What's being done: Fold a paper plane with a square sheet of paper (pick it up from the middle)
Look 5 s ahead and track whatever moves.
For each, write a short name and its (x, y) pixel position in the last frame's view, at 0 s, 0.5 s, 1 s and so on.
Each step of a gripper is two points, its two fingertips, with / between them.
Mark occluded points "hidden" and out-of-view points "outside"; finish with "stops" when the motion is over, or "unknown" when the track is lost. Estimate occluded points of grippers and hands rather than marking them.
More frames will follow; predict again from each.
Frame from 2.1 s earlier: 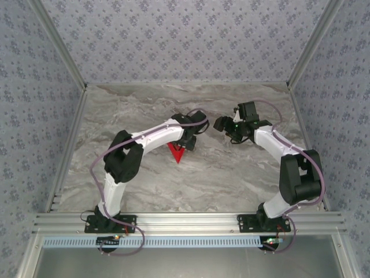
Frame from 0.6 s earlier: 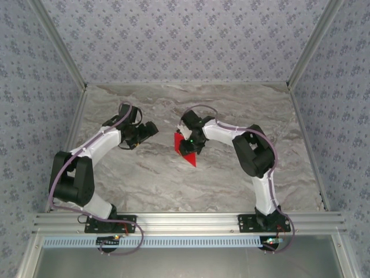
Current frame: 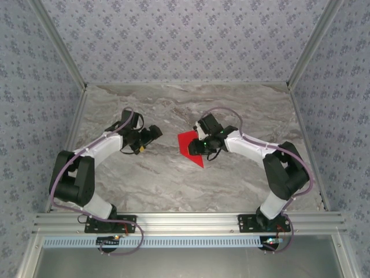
robot's left gripper: (146, 147)/(160, 136) (158, 147)/(171, 136) (174, 150)/(183, 143) (182, 150)/(188, 145) (182, 151)/(187, 147) (186, 151)/(190, 147) (190, 147)/(191, 146) (190, 147)/(190, 147) (190, 147)/(190, 147) (188, 147)/(190, 145) (172, 139)/(176, 134)
robot's right gripper: (190, 152)/(196, 151) (194, 152)/(198, 152) (198, 152)/(201, 153) (199, 151)/(202, 153) (199, 151)/(202, 153) (199, 151)/(202, 153) (198, 147)/(205, 149) (197, 158)/(206, 153) (196, 155)/(202, 150) (198, 152)/(198, 152) (199, 149)/(199, 149)

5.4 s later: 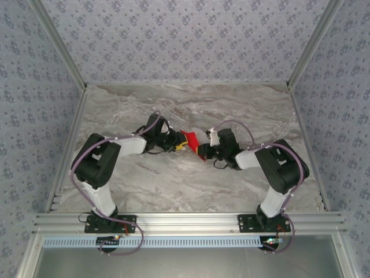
robot's left gripper: (184, 145)/(187, 142) (188, 144)/(190, 142) (190, 149)/(191, 147) stops
robot's right gripper: (196, 149)/(196, 149) (195, 154)/(195, 154) (195, 153)/(195, 153) (194, 153)/(194, 153) (194, 153)/(194, 153) (195, 155)/(196, 155) (196, 156)/(197, 156) (196, 155)/(196, 155) (195, 153)/(195, 153) (196, 153)/(198, 154) (194, 158)/(197, 158)

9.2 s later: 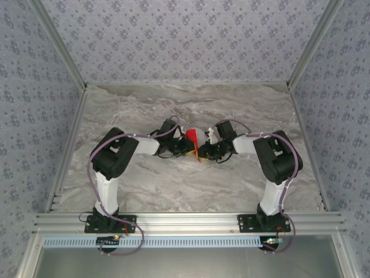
robot's left gripper: (194, 150)/(195, 149) (194, 150)/(195, 150) (194, 151)/(195, 150) (194, 151)/(195, 150) (194, 151)/(195, 150) (194, 151)/(195, 150) (195, 150)/(195, 150) (195, 150)/(195, 150) (193, 145)/(196, 145) (190, 141)/(194, 141) (190, 142)/(193, 141)
robot's right gripper: (196, 156)/(198, 157) (198, 158)/(199, 158) (198, 152)/(198, 152) (196, 158)/(196, 158) (196, 159)/(196, 159) (199, 162)/(199, 162) (202, 161)/(202, 161) (197, 156)/(197, 156) stops

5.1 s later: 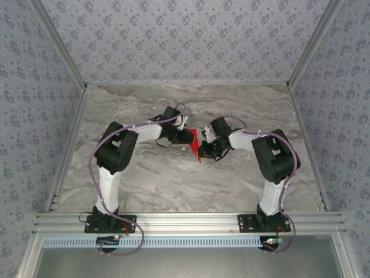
robot's left gripper: (189, 141)/(192, 141) (180, 134)/(183, 133) (172, 128)/(174, 128) (198, 144)/(198, 144) (194, 145)/(194, 145) (185, 134)/(186, 134) (175, 127)/(175, 127) (189, 132)/(189, 131) (190, 139)/(190, 139) stops
robot's right gripper: (198, 157)/(198, 157) (199, 157)/(199, 157) (199, 157)/(199, 157) (199, 158)/(199, 158) (199, 158)/(199, 158) (200, 158)/(200, 158) (199, 158)/(199, 158) (199, 156)/(199, 156) (195, 149)/(195, 149) (192, 149)/(192, 149) (201, 163)/(201, 163)

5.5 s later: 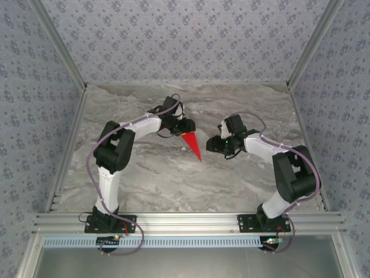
robot's left gripper: (188, 132)/(195, 130) (186, 130)/(200, 129) (181, 139)/(194, 139) (182, 140)/(190, 140) (183, 136)/(184, 136) (191, 133)/(191, 133) (191, 142)/(191, 142) stops
robot's right gripper: (207, 149)/(215, 151) (217, 138)/(231, 145) (219, 138)/(234, 146) (219, 139)/(234, 147) (219, 140)/(233, 148) (215, 133)/(226, 139) (196, 141)/(203, 143) (194, 146)/(201, 147) (191, 150)/(199, 151) (194, 150)/(199, 151) (195, 150)/(197, 150)

